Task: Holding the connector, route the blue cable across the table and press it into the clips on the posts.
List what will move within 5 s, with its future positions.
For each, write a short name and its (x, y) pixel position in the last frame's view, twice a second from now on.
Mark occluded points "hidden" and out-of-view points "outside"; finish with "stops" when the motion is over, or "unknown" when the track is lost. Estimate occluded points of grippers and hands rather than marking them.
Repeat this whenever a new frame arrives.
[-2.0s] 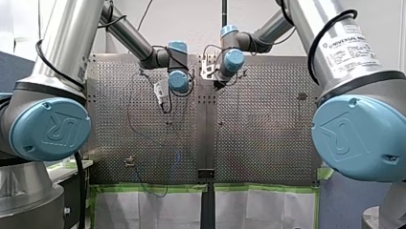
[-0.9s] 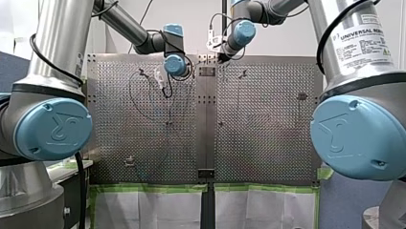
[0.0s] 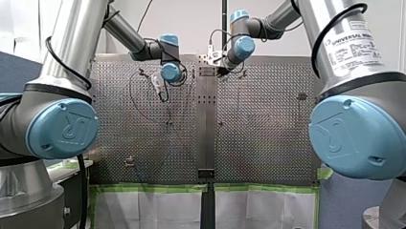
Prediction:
robot's left gripper: (181, 74) (181, 76) (180, 77) (180, 80) (180, 80) (182, 76) (188, 60) (199, 58) (206, 63) (208, 68) (206, 64)
robot's right gripper: (219, 72) (225, 74) (230, 74) stops

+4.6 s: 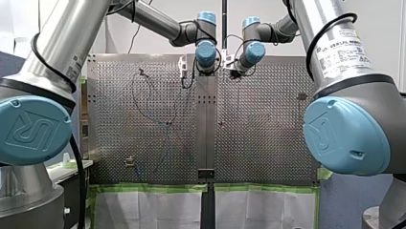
robot's left gripper: (208, 68) (206, 63) (208, 71) (207, 71) (206, 68) (209, 73) (206, 72) (206, 76) (205, 75) (205, 75) (204, 82)

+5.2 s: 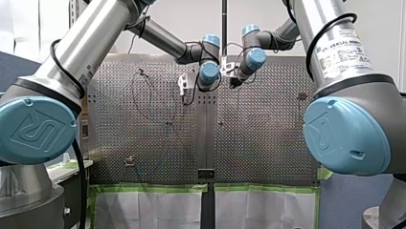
blue cable with connector: (169, 123) (170, 123) (171, 121) (171, 120) (172, 120) (173, 119) (173, 118) stops
robot's left gripper: (204, 86) (206, 95) (206, 105) (208, 129) (210, 125) (208, 123) (211, 125) (212, 124) (211, 127) (211, 117) (212, 118)
robot's right gripper: (232, 84) (235, 96) (236, 107) (239, 118) (242, 124) (245, 122) (248, 123) (250, 122) (252, 123) (254, 119) (257, 117)

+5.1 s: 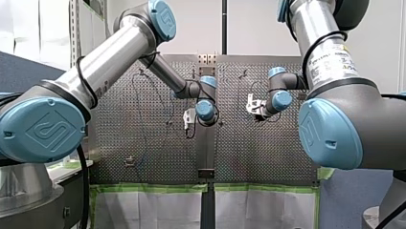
robot's left gripper: (211, 119) (211, 118) (216, 119) (231, 115) (235, 125) (236, 133) (241, 130) (242, 119) (237, 124) (240, 123) (239, 120)

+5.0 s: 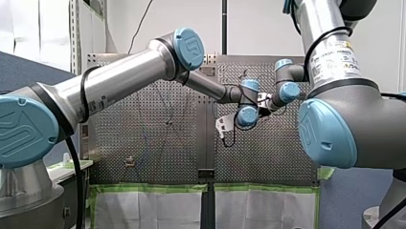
blue cable with connector: (176, 114) (177, 113) (178, 111) (178, 111) (179, 110) stops
robot's left gripper: (239, 120) (238, 101) (239, 84) (239, 82) (237, 75) (231, 75) (230, 79) (232, 83) (235, 85) (238, 75) (230, 66)
robot's right gripper: (260, 112) (261, 92) (263, 73) (262, 71) (260, 71) (262, 72) (267, 73) stops

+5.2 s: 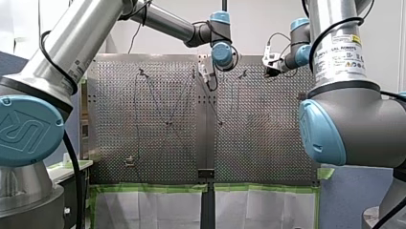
robot's left gripper: (228, 63) (229, 49) (224, 59) (223, 70) (220, 78) (217, 87) (213, 94) (208, 102) (201, 110) (194, 116) (186, 122)

